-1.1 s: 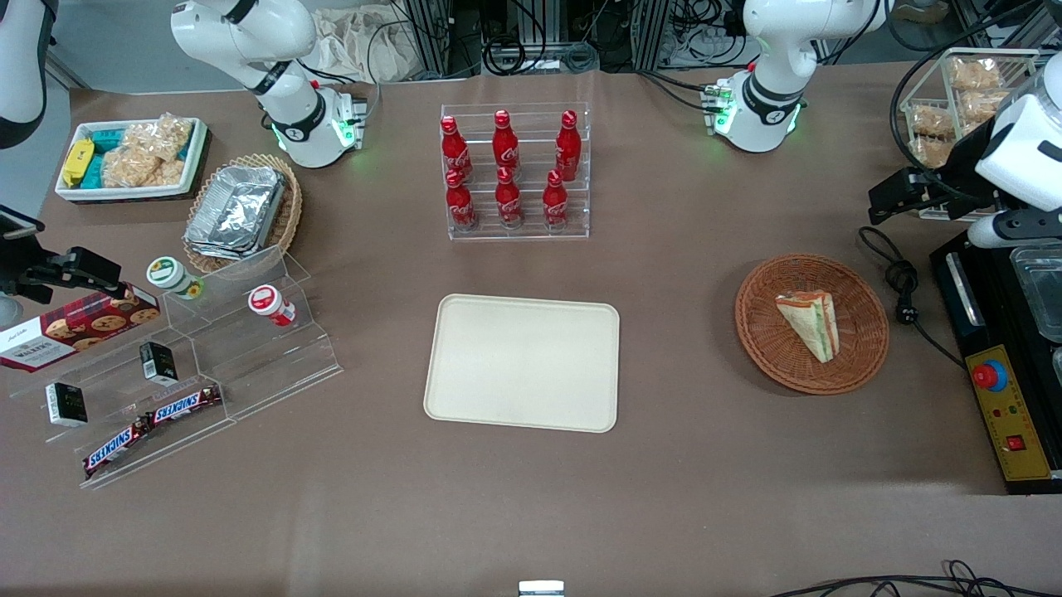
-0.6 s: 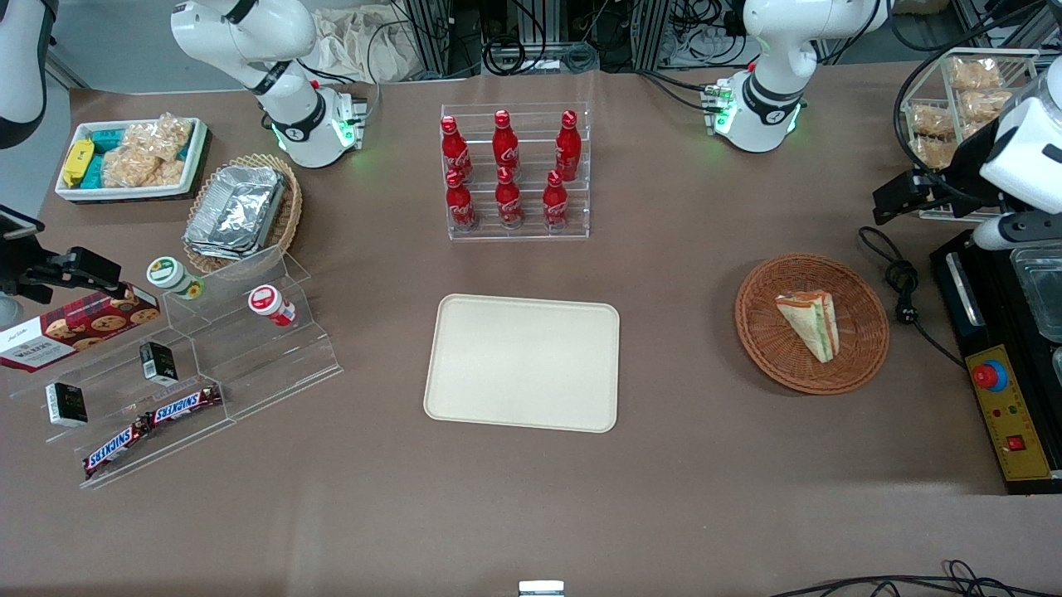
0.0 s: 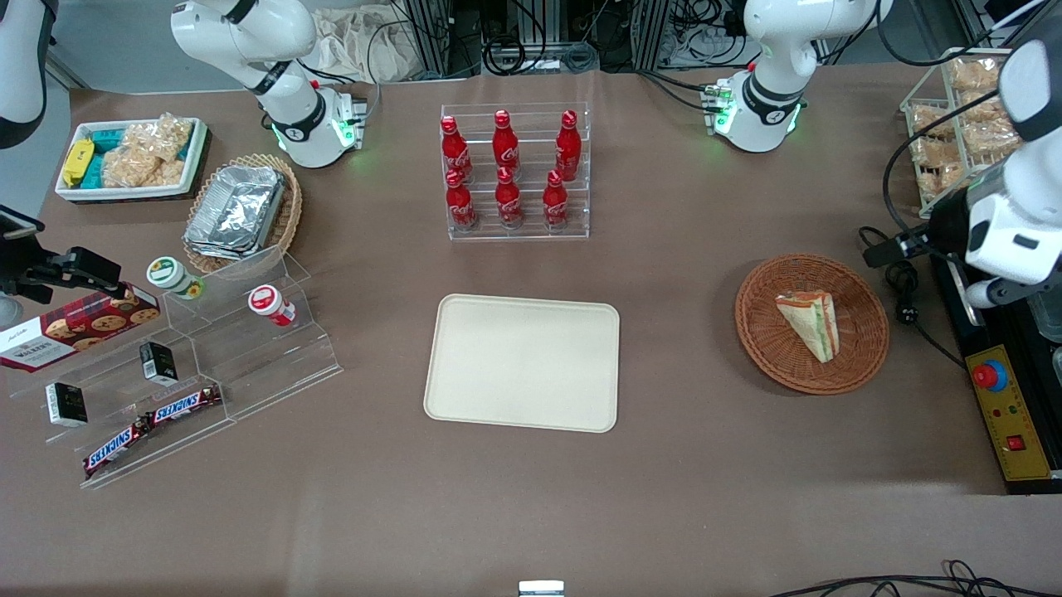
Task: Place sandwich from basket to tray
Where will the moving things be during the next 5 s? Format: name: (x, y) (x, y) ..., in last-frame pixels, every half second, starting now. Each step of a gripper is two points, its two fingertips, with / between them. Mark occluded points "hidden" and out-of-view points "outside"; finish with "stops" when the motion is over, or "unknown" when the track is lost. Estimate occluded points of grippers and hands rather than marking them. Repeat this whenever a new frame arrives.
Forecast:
wrapped triangular sandwich: (810, 322) (810, 322) (810, 322) (813, 323) (819, 318) (783, 315) (696, 331) (610, 348) (595, 352) stops
right gripper: (865, 252)/(873, 267) (826, 275)/(833, 289) (802, 300)/(808, 312) (796, 311)/(805, 323) (803, 301)/(814, 314) (767, 296)/(781, 307) (682, 318)/(701, 324) (598, 340)/(622, 341) (601, 337)/(620, 343) (618, 330)/(631, 342) (631, 325)/(639, 342)

